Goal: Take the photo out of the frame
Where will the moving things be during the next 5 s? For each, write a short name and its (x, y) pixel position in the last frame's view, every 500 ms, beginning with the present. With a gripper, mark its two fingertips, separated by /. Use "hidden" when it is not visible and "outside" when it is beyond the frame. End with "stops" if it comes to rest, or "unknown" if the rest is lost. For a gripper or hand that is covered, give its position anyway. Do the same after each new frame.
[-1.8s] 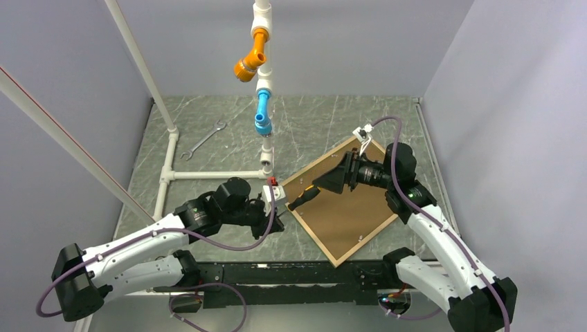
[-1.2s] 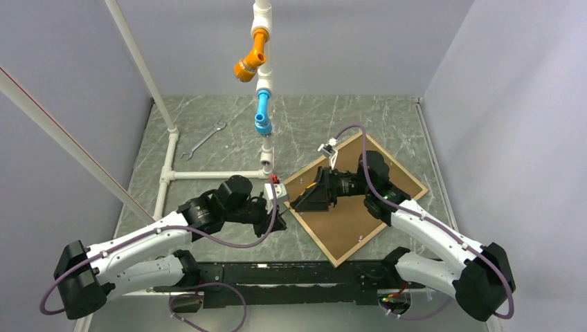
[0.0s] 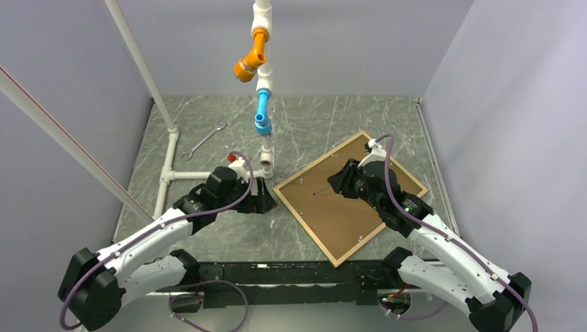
black and yellow screwdriver: (332, 187) (325, 201) (316, 205) (314, 203) (309, 203) (306, 204) (305, 206) (306, 208) (310, 207) (320, 197) (328, 181)
robot's left gripper: (255, 202)/(276, 204) (265, 214)/(281, 206) (277, 211)/(287, 203) (283, 207)/(293, 199) stops
robot's right gripper: (329, 178)/(336, 179) (317, 194)/(324, 192) (307, 200)/(314, 197) (306, 197)/(313, 195) (300, 196)/(307, 193) (296, 197)/(304, 194) (297, 203)/(304, 200) (300, 206)/(308, 203) (302, 207)/(310, 203) (320, 176)/(328, 174) (319, 168)/(327, 167)

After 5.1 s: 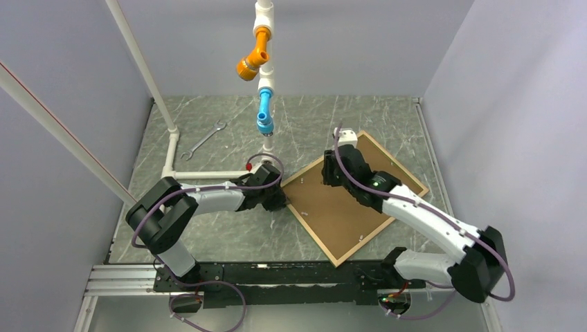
wooden picture frame: (351, 194) (352, 192) (351, 192) (351, 192) (349, 192) (344, 197) (337, 206) stops
black and yellow screwdriver: (330, 178) (343, 187) (348, 192) (349, 194) (349, 197) (341, 209) (332, 230) (331, 232) (325, 235) (330, 233) (332, 234)
white pipe stand with orange and blue fittings: (204, 123) (217, 118) (222, 116) stops
robot's left gripper: (284, 205)/(289, 202) (282, 194)/(288, 193) (270, 197)/(289, 198) (294, 226)/(313, 218) (305, 233)/(315, 229) (295, 231)/(300, 230) (279, 232)/(283, 231) stops
robot's right gripper: (323, 171)/(331, 170) (340, 183)/(348, 182) (342, 190)/(350, 189) (343, 190)/(351, 190) (347, 192)/(355, 191) (337, 205)/(344, 204) (328, 225)/(336, 223) (329, 232)/(337, 228) (315, 234)/(323, 231) (318, 228)/(325, 225) (330, 231)/(338, 228)

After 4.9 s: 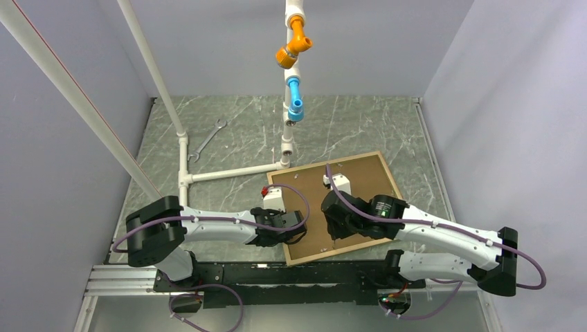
wooden picture frame: (337, 206) (337, 206) (337, 206) (337, 206) (359, 210) (366, 210) stops
black and yellow screwdriver: (334, 234) (328, 233) (325, 233) (334, 211) (352, 199) (371, 203) (381, 196) (384, 179) (388, 162) stops
robot's left gripper: (279, 232)/(283, 231) (279, 232)/(283, 231) (279, 232)/(283, 231) (280, 232)/(284, 232) (297, 228)/(301, 229) (302, 221)/(305, 221) (297, 219)/(314, 223) (289, 206)/(308, 213) (293, 198)/(309, 206) (292, 197)/(306, 204) (293, 206)/(306, 211)
robot's right gripper: (329, 230)/(337, 227) (321, 231)/(329, 228) (317, 225)/(325, 223) (328, 202)/(337, 200) (350, 192)/(359, 192) (369, 194)/(377, 196) (379, 190)/(387, 193) (386, 175)/(394, 179) (387, 157)/(394, 161) (388, 149)/(395, 153) (385, 148)/(392, 151)

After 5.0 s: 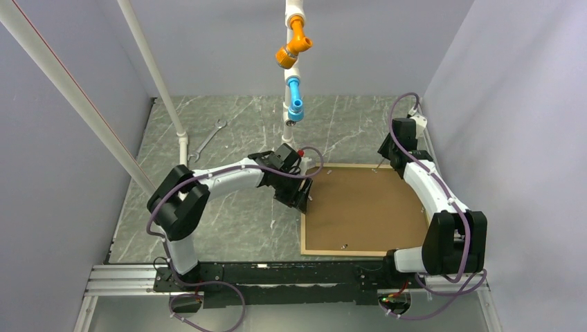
black and yellow screwdriver: (385, 158) (386, 159) (387, 160) (382, 158) (379, 157) (374, 158) (373, 164) (379, 158) stops
robot's right gripper: (385, 148)/(392, 151) (387, 151)/(394, 155) (386, 152)/(393, 155) (379, 151)/(386, 154) (377, 150)/(383, 153) (366, 154)/(373, 156) (372, 160)/(379, 164) (378, 153)/(385, 156) (378, 148)/(385, 152) stops

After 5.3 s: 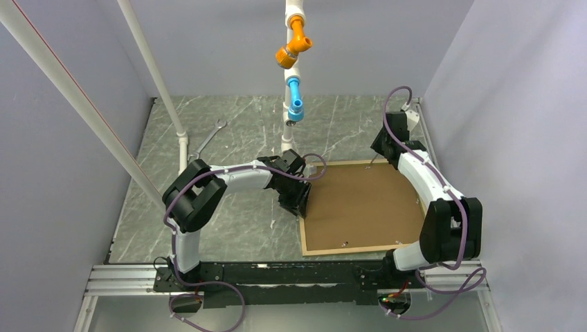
black and yellow screwdriver: (379, 153) (375, 152) (379, 157) (397, 165) (403, 171) (410, 177) (415, 181) (414, 179) (412, 177) (401, 175) (369, 197)
robot's right gripper: (378, 145)/(384, 148) (373, 145)/(379, 149) (377, 152)/(384, 155) (399, 154)/(406, 159) (427, 182)/(433, 189) (426, 186)/(432, 192) (426, 181)/(432, 186) (424, 177)/(431, 182) (416, 169)/(423, 174) (404, 164)/(411, 169) (366, 188)/(374, 191)

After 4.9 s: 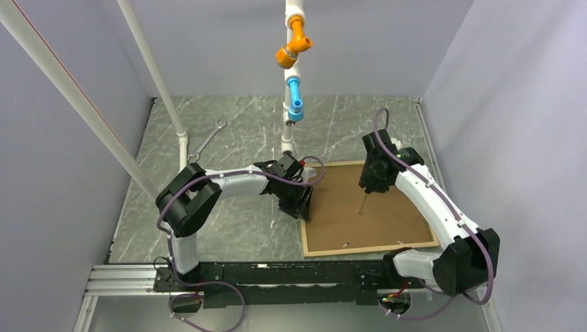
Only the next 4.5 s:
black and yellow screwdriver: (366, 195) (389, 211) (404, 221) (404, 219) (412, 220) (417, 225) (415, 226) stops
robot's left gripper: (298, 218)/(308, 221) (292, 213)/(305, 218) (293, 203)/(305, 209) (288, 200)/(300, 208) (281, 196)/(293, 202) (283, 186)/(294, 192) (288, 188)/(299, 193) (281, 204)/(297, 212) (289, 204)/(304, 213) (289, 203)/(304, 211)
robot's right gripper: (364, 186)/(372, 189) (398, 206)/(406, 211) (400, 210)/(408, 215) (401, 210)/(408, 215) (416, 209)/(423, 216) (418, 214)/(424, 220) (419, 217)/(426, 223) (409, 218)/(415, 224) stops

